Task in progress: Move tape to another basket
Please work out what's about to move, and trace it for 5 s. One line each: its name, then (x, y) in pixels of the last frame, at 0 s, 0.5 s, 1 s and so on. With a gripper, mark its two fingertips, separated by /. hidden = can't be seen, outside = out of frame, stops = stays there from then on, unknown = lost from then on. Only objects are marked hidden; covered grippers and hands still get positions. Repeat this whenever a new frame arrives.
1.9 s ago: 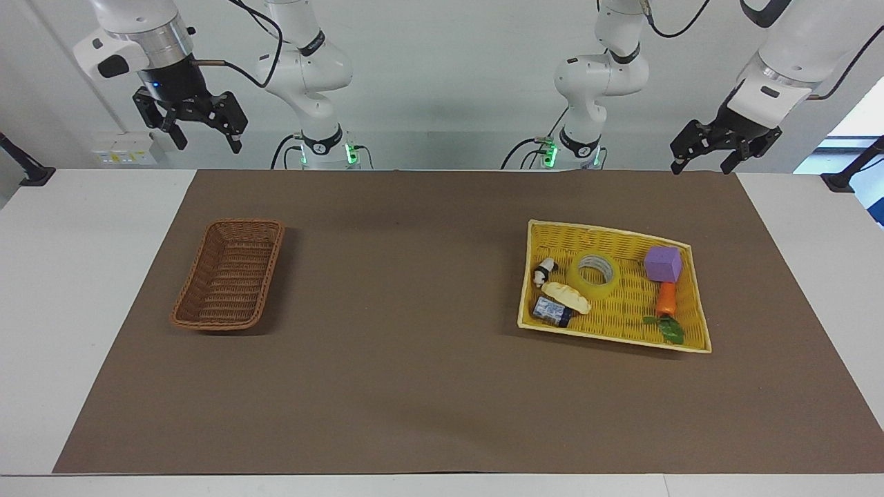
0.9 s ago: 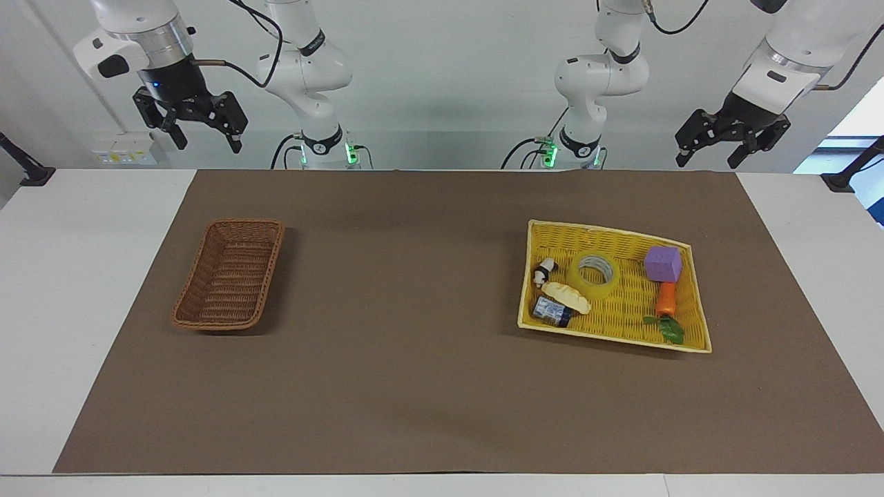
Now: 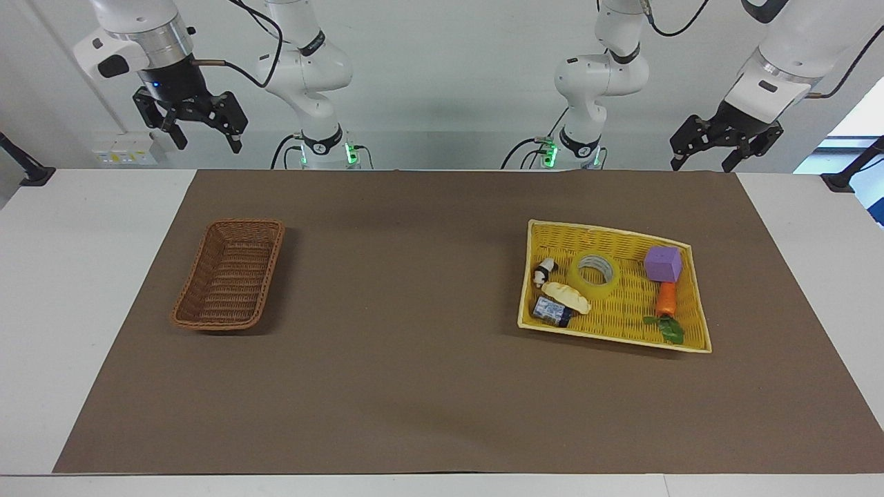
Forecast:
yellow tape roll: (595, 273) (595, 273) (595, 273) (595, 273) (595, 273) (595, 273) (594, 272) (605, 258) (599, 242) (537, 227) (460, 213)
robot's left gripper: (678, 167)/(725, 168) (670, 182)/(716, 184) (653, 213)/(696, 214) (632, 238)/(672, 239) (608, 259)/(645, 258) (599, 269)/(626, 268) (605, 272)/(613, 272) (618, 262)/(626, 261) (619, 247)/(628, 246) (553, 232)/(561, 234) (466, 221)/(474, 224)
robot's right gripper: (185, 145)/(236, 149) (185, 145)/(236, 149) (185, 145)/(236, 149) (185, 145)/(236, 149) (185, 145)/(236, 149) (186, 145)/(237, 149) (181, 145)/(232, 149) (184, 145)/(234, 149) (235, 155)/(285, 151) (297, 189)/(343, 179) (358, 199)/(397, 187)

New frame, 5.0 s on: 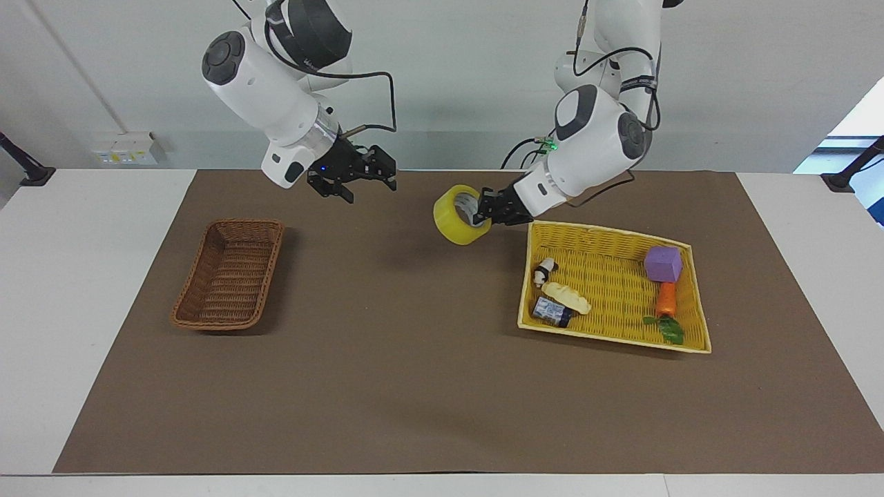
yellow tape roll: (463, 214) (428, 206) (401, 199) (399, 199) (382, 206) (339, 221) (279, 245) (239, 260) (235, 264) stops
robot's left gripper: (473, 222)/(481, 225) (424, 210)/(431, 214) (413, 205)/(420, 209) (411, 207)/(418, 211) (406, 205)/(415, 210) (403, 186)/(428, 204) (456, 220)/(478, 232) (550, 249)/(577, 254) (645, 232)/(684, 234) (692, 191)/(741, 191) (694, 180)/(744, 180)
robot's right gripper: (355, 199)/(394, 187) (377, 203)/(410, 193) (377, 204)/(409, 193) (379, 205)/(407, 195) (391, 204)/(395, 202) (345, 223)/(345, 223) (280, 249)/(280, 249) (244, 262)/(244, 262) (240, 266)/(240, 266) (230, 270)/(247, 264) (206, 275)/(234, 265)

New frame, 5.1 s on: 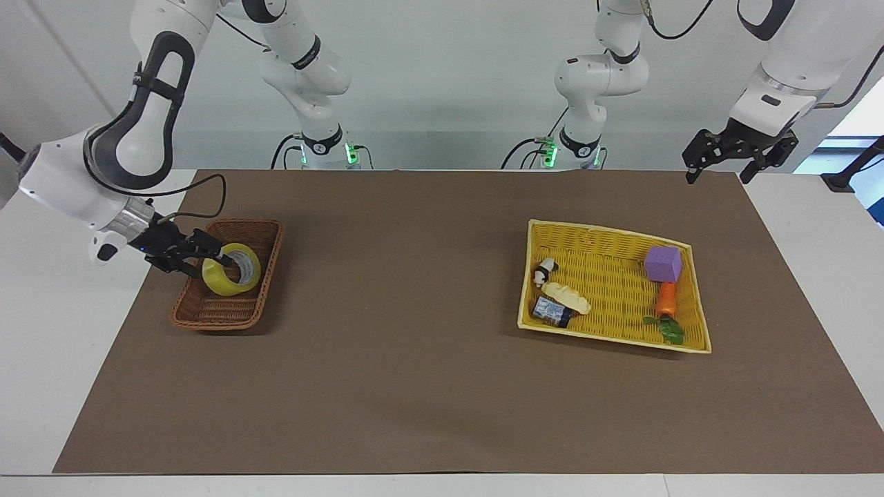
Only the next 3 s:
robot's right gripper: (200, 274)/(229, 264) (189, 269)/(229, 261) (214, 239)/(259, 238) (193, 181)/(242, 183) (168, 144)/(220, 148) (176, 147)/(227, 151) (185, 155)/(236, 158)

